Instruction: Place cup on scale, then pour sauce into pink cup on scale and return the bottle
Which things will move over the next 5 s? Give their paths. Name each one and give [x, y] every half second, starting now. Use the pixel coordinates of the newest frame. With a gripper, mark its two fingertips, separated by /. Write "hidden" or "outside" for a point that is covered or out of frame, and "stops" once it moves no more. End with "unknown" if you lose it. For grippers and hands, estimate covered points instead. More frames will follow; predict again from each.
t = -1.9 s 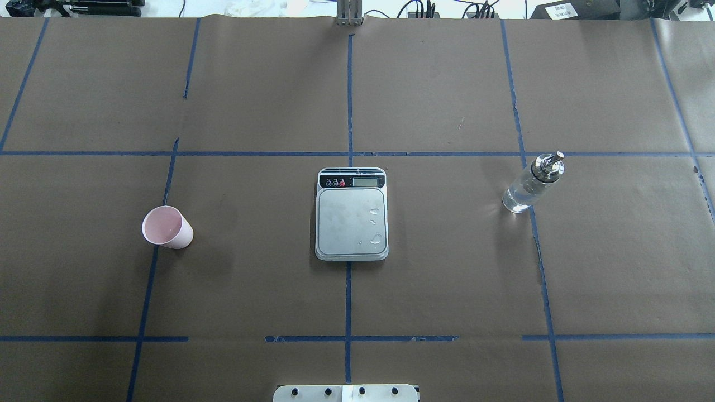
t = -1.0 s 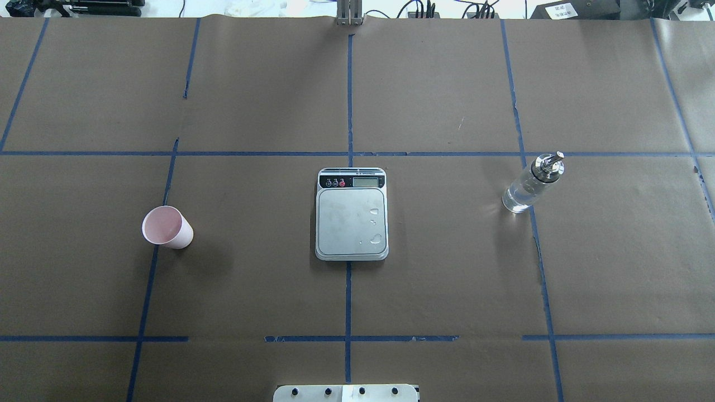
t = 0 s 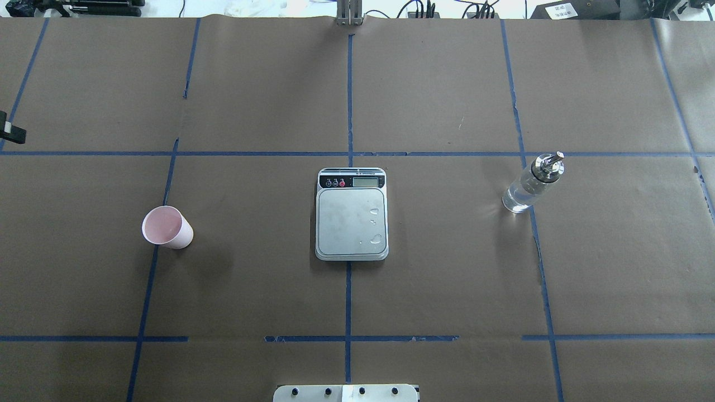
pink cup: [168, 227] [168, 227] [168, 227] [168, 227] [169, 228] [170, 230] [171, 232] [220, 209] [272, 186] [322, 195] [348, 207]
robot's left gripper: outside/[23, 139] [56, 197]/[106, 185] [104, 226]/[149, 211] [122, 229]/[166, 216] [125, 236]/[169, 224] [134, 239]/[168, 229] [154, 239]/[156, 238] [185, 222]/[186, 222] [254, 197]/[255, 196] [305, 206]/[307, 206] [331, 216]/[333, 215]

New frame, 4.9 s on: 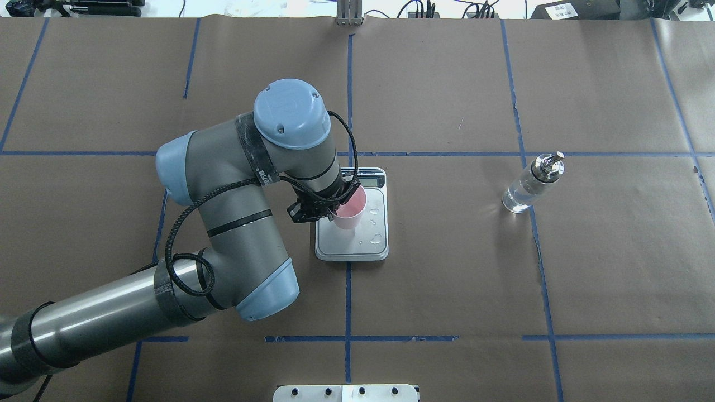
robot's left gripper: [329, 215]/[331, 214] [337, 218]/[339, 217] [332, 220]/[341, 215] [307, 226]/[347, 207] [256, 223]/[305, 205] [192, 197]/[246, 185] [103, 156]/[162, 154] [40, 139]/[99, 147] [28, 133]/[88, 143] [21, 129]/[82, 139] [22, 129]/[82, 140]
robot's right gripper: outside outside outside outside [689, 141]/outside [601, 189]/[656, 196] [528, 235]/[583, 238] [519, 232]/[567, 233] [535, 226]/[577, 221] [536, 215]/[579, 210] [520, 200]/[563, 195]

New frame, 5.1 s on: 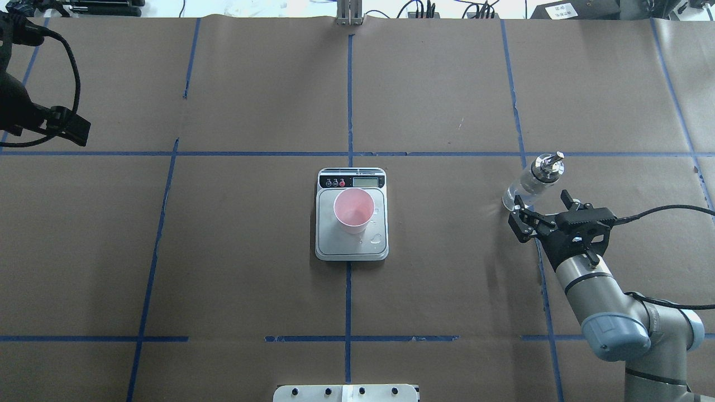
clear glass bottle with metal spout: [532, 184] [532, 184] [533, 182] [531, 167] [526, 137] [503, 119] [474, 122] [456, 139] [446, 160] [438, 179] [433, 177]
robot's left gripper: [22, 130]/[82, 140] [21, 129]/[81, 139] [20, 127]/[80, 137] [20, 127]/[80, 137] [18, 124]/[79, 134] [1, 114]/[63, 125] outside outside outside outside outside
robot's right gripper: [518, 197]/[561, 192] [510, 187]/[552, 182] [510, 179]/[552, 175] [509, 161]/[539, 157] [505, 133]/[537, 124] [479, 120]/[513, 107] [457, 119]/[488, 100] [438, 140]/[464, 119] [435, 158]/[456, 137] [429, 175]/[446, 155] [426, 174]/[438, 154]

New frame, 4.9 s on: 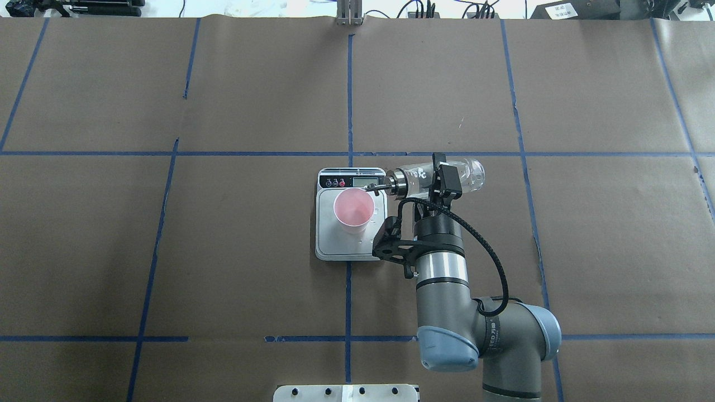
clear glass bottle with metal spout: [432, 179] [439, 167] [437, 165] [435, 164] [435, 163] [435, 166] [434, 171] [432, 174] [434, 178] [439, 185] [453, 195]
robot's right gripper: [425, 175]/[438, 155] [434, 163]/[442, 142] [434, 161]/[438, 141] [433, 157]/[434, 138] [433, 156]/[434, 137] [432, 161]/[433, 142] [432, 165]/[433, 147] [429, 168]/[432, 150] [428, 171]/[435, 153] [427, 177]/[443, 159] [438, 186]/[466, 172]

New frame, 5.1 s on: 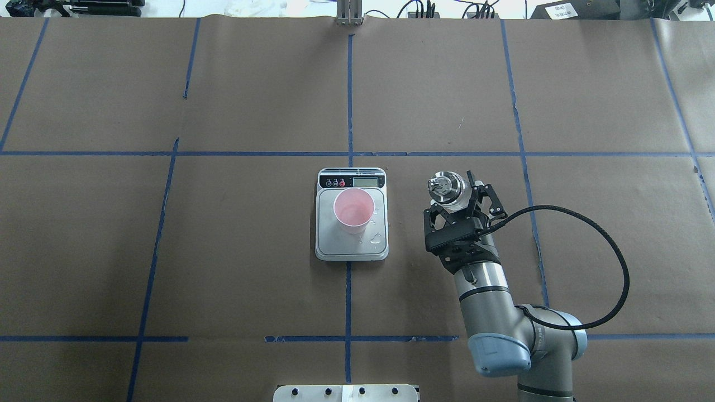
clear glass bottle with metal spout: [456, 197] [466, 192] [496, 179] [524, 172] [541, 178] [546, 180] [548, 181] [547, 182] [545, 182] [542, 184] [538, 187]
robot's right gripper: [439, 186]/[468, 173] [444, 180]/[475, 170] [477, 166]/[508, 159] [504, 164]/[535, 160] [520, 169]/[551, 168] [531, 168]/[561, 168] [530, 169]/[560, 168] [527, 170]/[558, 170] [524, 172]/[555, 172] [522, 172]/[553, 172] [518, 174]/[559, 174]

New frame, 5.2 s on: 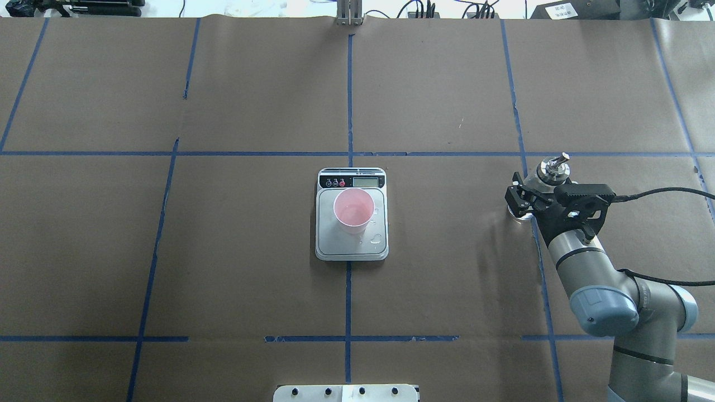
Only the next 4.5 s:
robot's right gripper: [517, 174]/[560, 174] [515, 171]/[559, 170] [526, 180]/[570, 178] [529, 198]/[574, 195] [543, 211]/[591, 206] [562, 207]/[618, 198] [569, 183]/[630, 172] [593, 130]/[653, 112] [661, 93]/[711, 79] outside

